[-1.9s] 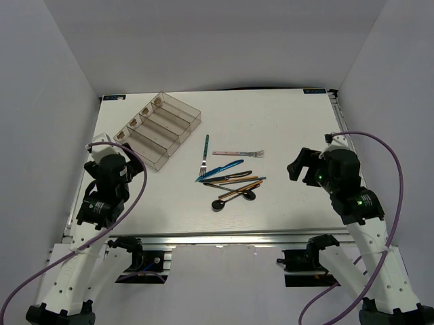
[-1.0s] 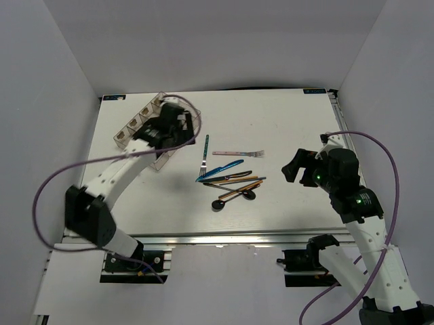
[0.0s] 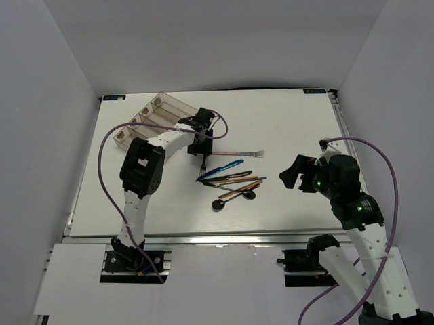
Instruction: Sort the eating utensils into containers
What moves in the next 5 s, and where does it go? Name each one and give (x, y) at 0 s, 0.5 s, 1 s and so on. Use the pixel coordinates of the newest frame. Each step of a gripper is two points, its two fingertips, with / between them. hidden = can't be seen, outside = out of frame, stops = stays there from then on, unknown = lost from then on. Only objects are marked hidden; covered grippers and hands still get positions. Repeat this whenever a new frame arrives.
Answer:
green-handled fork: (205, 156) (202, 145) (168, 138) (140, 141) (141, 150) hidden (141, 150) stops
pink-handled fork: (239, 154) (239, 154) (239, 154) (239, 154) (239, 154) (239, 154) (239, 154) (239, 154) (209, 145) (137, 125) (134, 140)
robot's left gripper: (196, 154)/(207, 155) (201, 153)/(201, 153) (160, 120)/(160, 120) (138, 142)/(138, 142) (135, 148)/(144, 135) (203, 113)/(223, 117) (224, 135)/(236, 148) (225, 149)/(234, 161) (228, 149)/(233, 156) (232, 142)/(232, 142) (141, 105)/(141, 105)
robot's right gripper: (280, 174)/(300, 176) (279, 175)/(299, 176) (278, 175)/(297, 176) (276, 173)/(295, 174) (276, 173)/(295, 174) (274, 173)/(292, 173) (274, 176)/(292, 175) (274, 179)/(292, 178) (272, 181)/(290, 179) (272, 181)/(289, 179) (269, 179)/(285, 177)

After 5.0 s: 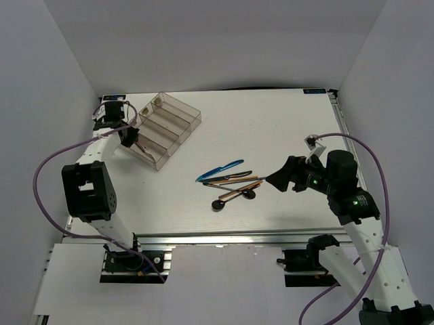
pink-handled fork: (134, 141) (140, 148) (143, 148) stops
robot's left gripper: (135, 139)/(135, 139) (142, 145)/(143, 144) (139, 146)/(150, 131) (223, 136)/(241, 146) (230, 152)/(240, 164) (230, 163)/(237, 171) (234, 165)/(238, 169) (234, 164)/(236, 167) (233, 157)/(235, 160) (232, 157)/(234, 159) (230, 152)/(233, 155)

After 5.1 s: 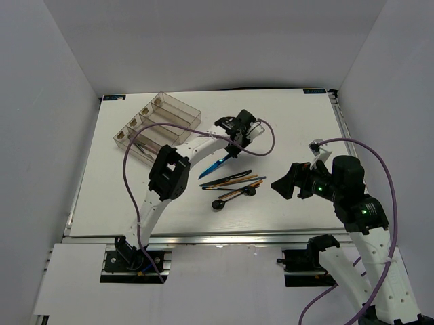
blue knife: (219, 162) (218, 160) (219, 158) (220, 161) (221, 162) (224, 162) (225, 161) (228, 162) (234, 171) (240, 172) (229, 160)
robot's left gripper: (230, 152)/(233, 155) (230, 148)/(232, 151) (229, 145)/(232, 147) (230, 149)/(232, 151) (232, 148)/(235, 150) (235, 147)/(238, 149) (236, 142)/(239, 144) (229, 128)/(248, 138) (236, 128)/(250, 139) (240, 141)/(251, 150) (246, 142)/(246, 142)
robot's right gripper: (272, 184)/(288, 180) (271, 184)/(287, 180) (268, 183)/(284, 180) (258, 186)/(270, 185) (242, 178)/(252, 179) (228, 163)/(237, 165) (225, 150)/(226, 150) (226, 152)/(226, 152) (227, 169)/(227, 169) (232, 169)/(231, 168) (231, 166)/(229, 162)

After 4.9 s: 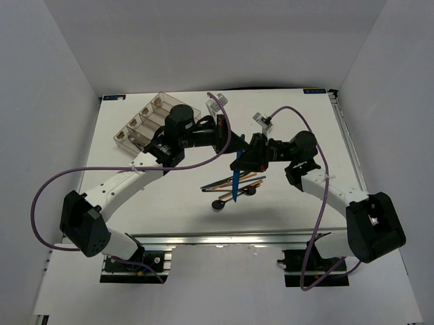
blue knife: (238, 168) (199, 138) (152, 128) (137, 121) (137, 121) (150, 133) (156, 139) stops
robot's left gripper: (249, 145)/(249, 145) (200, 112)/(200, 112) (139, 118)/(139, 117) (130, 115)/(130, 114) (131, 117)/(131, 116) (134, 124)/(141, 113) (117, 113)/(135, 99) (143, 140)/(158, 129) (224, 139)/(241, 151) (238, 162)/(248, 175) (239, 164)/(247, 174)
robot's right gripper: (230, 165)/(230, 165) (248, 158)/(248, 153) (258, 155)/(267, 154) (258, 159)/(267, 158) (258, 162)/(267, 162) (258, 162)/(268, 162) (246, 161)/(266, 160) (256, 162)/(277, 164) (269, 171)/(291, 172) (278, 175)/(301, 176) (279, 176)/(302, 177)

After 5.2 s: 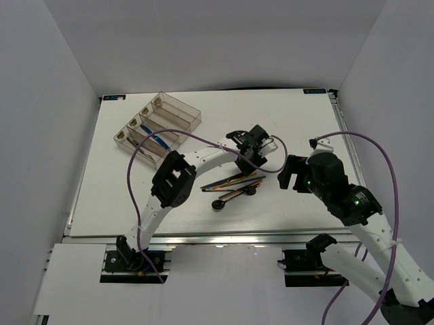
black knife: (227, 179) (227, 179) (227, 179) (227, 179) (227, 179) (226, 179) (226, 179) (226, 178) (229, 163) (229, 156) (229, 156)
robot's left gripper: (239, 163)/(246, 173) (236, 164)/(243, 172) (237, 164)/(245, 172) (206, 132)/(224, 138) (134, 150)/(160, 147) (135, 155)/(160, 152) stops
robot's right gripper: (279, 176)/(302, 177) (278, 176)/(301, 177) (277, 177)/(300, 178) (264, 180)/(284, 179) (246, 175)/(262, 164) (229, 177)/(238, 162) (229, 178)/(236, 163) (233, 181)/(238, 168) (234, 163)/(235, 161) (234, 162)/(239, 157) (235, 164)/(238, 160)

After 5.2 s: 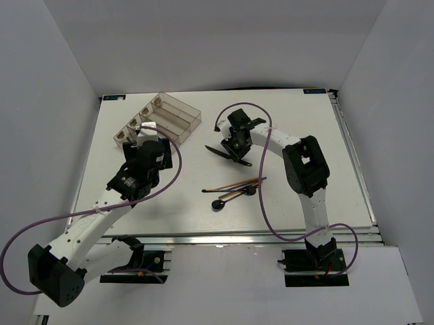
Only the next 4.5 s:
black knife: (229, 156) (231, 158) (235, 166) (235, 164) (230, 157) (221, 155) (219, 155) (183, 136) (156, 131) (156, 138)
robot's left gripper: (137, 155)/(162, 153) (137, 155)/(162, 152) (152, 157)/(176, 153) (174, 162)/(192, 154) (193, 160)/(207, 151) (207, 154)/(218, 144) (219, 146)/(219, 146) (183, 131)/(183, 131) (147, 121)/(147, 121) (146, 133)/(154, 122)
robot's right gripper: (235, 164)/(238, 161) (237, 163)/(239, 161) (239, 173)/(241, 171) (239, 167)/(241, 165) (234, 161)/(236, 160) (227, 162)/(229, 160) (222, 164)/(223, 163) (227, 158)/(243, 150) (239, 169)/(255, 161) (242, 168)/(259, 160)

